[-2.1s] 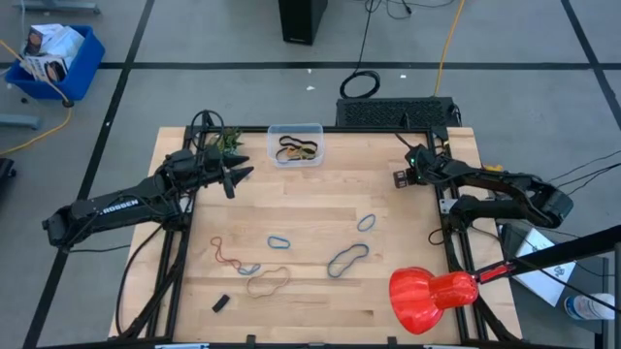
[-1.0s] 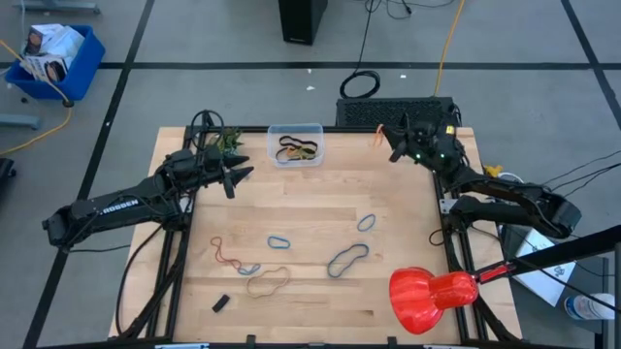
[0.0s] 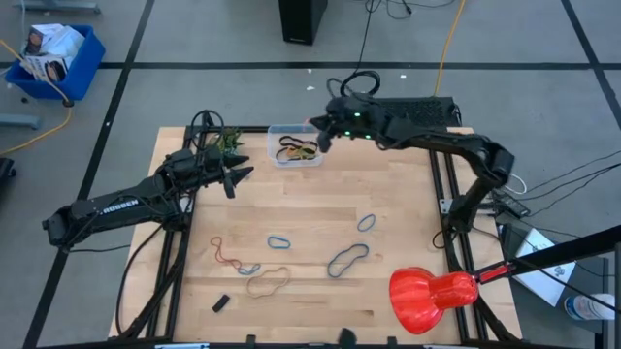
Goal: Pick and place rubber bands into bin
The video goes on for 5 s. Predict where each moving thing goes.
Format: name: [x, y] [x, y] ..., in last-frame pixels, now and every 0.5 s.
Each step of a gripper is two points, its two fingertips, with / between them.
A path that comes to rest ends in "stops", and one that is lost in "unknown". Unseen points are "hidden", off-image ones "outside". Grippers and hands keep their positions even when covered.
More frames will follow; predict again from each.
orange rubber band: [309, 130] [302, 149] stops
small blue rubber band: [366, 223] [366, 223] [366, 223] [366, 223] [366, 223] [366, 223] [366, 223] [366, 223] [366, 223] [350, 211] [335, 161]
robot's right gripper: [311, 120]/[311, 120] [304, 134]/[304, 134] [307, 141]/[307, 141] [305, 142]/[308, 138] [304, 133]/[310, 125] [336, 174]/[337, 164] [366, 205]/[364, 197] [368, 220]/[365, 213] [369, 217]/[369, 215] [356, 211]/[356, 211] [339, 152]/[339, 152]

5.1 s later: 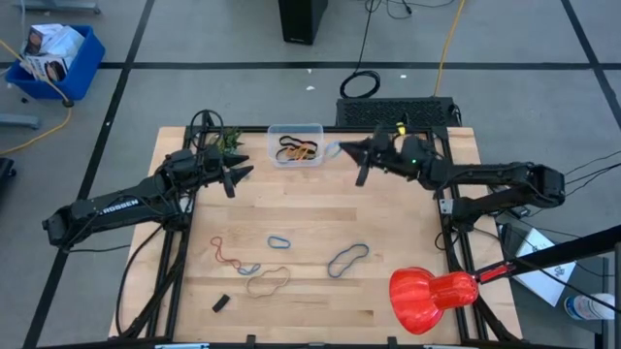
small blue rubber band: [332, 149] [320, 116] [300, 128] [304, 143] stops
robot's left gripper: [249, 158]/[254, 167] [250, 158]/[254, 167] [250, 158]/[254, 167] [250, 158]/[254, 168] [250, 159]/[254, 168] [251, 160]/[254, 169] [253, 165]/[255, 175] [253, 163]/[255, 173] [261, 170]/[260, 182] [266, 213]/[265, 226] [269, 226]/[266, 239]
robot's right gripper: [341, 142]/[341, 142] [331, 113]/[331, 113] [306, 124]/[306, 124] [310, 138]/[310, 138] [310, 138]/[310, 137] [306, 137]/[310, 131] [326, 129]/[330, 123] [354, 150]/[358, 144] stops

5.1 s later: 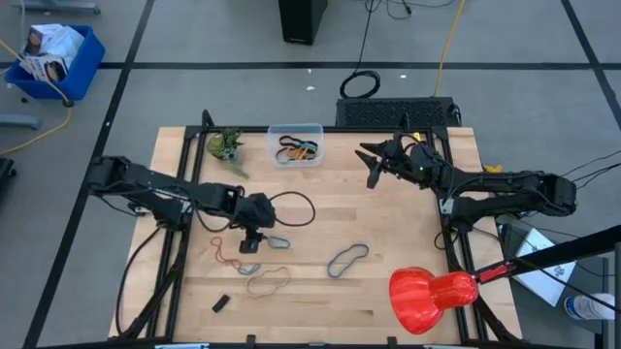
small blue rubber band: [278, 242] [278, 242] [279, 242] [279, 241] [279, 241] [284, 236] [293, 210] [292, 182] [290, 154] [289, 146] [287, 152]
robot's left gripper: [269, 225]/[267, 238] [270, 226]/[272, 238] [271, 231]/[272, 241] [272, 238]/[272, 238] [272, 239]/[272, 239] [279, 235]/[279, 235] [289, 200]/[289, 200] [288, 165]/[288, 165] [279, 133]/[279, 133] [282, 141]/[282, 141] [282, 150]/[283, 150]

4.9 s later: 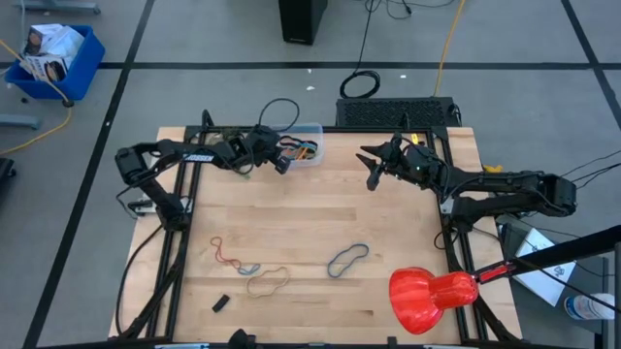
robot's left gripper: [282, 150]/[283, 150] [283, 149]/[284, 150] [282, 143]/[288, 148] [283, 145]/[284, 156] [266, 192]/[267, 203] [210, 231]/[222, 235] [211, 236]/[224, 240] [208, 242]/[221, 244] [210, 244]/[222, 245] [214, 245]/[219, 245] [219, 243]/[219, 243]

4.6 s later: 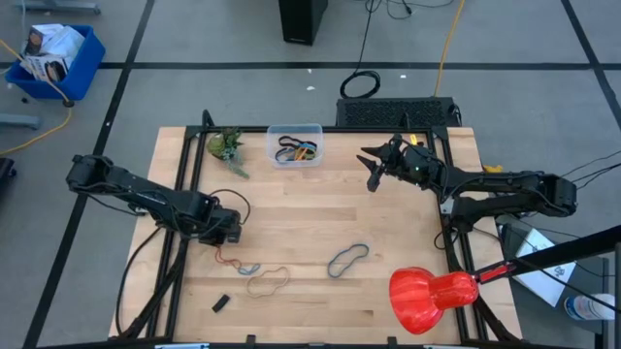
red rubber band: [224, 253] [226, 254] [248, 217] [272, 186] [278, 164] [290, 143] [294, 148] stops
robot's left gripper: [216, 245]/[218, 245] [222, 241]/[222, 241] [266, 208]/[266, 208] [276, 173]/[276, 173] [276, 143]/[276, 143] [290, 121]/[290, 121] [297, 144]/[297, 144] [299, 150]/[299, 150] [297, 147]/[303, 152] [292, 124]/[298, 133] [271, 156]/[272, 167]

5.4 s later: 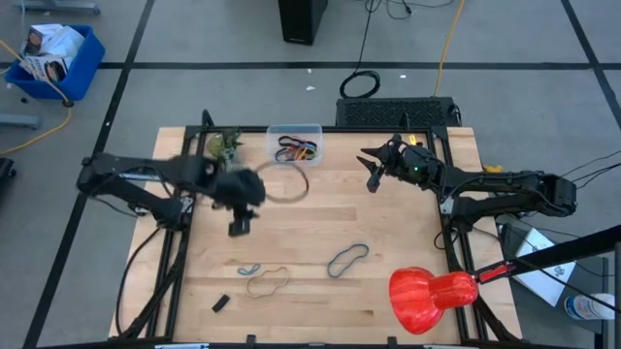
twisted blue rubber band: [249, 269] hidden hidden hidden hidden hidden [250, 224] [254, 167] [258, 130] [276, 118] hidden
robot's left gripper: [259, 205]/[259, 214] [245, 242]/[246, 251] [243, 260]/[243, 269] [242, 267]/[242, 276] [243, 269]/[243, 274] [243, 270]/[243, 270] [255, 229]/[255, 229] [259, 180]/[259, 180] [259, 132]/[259, 132] [280, 126]/[280, 126] [290, 150]/[290, 150]

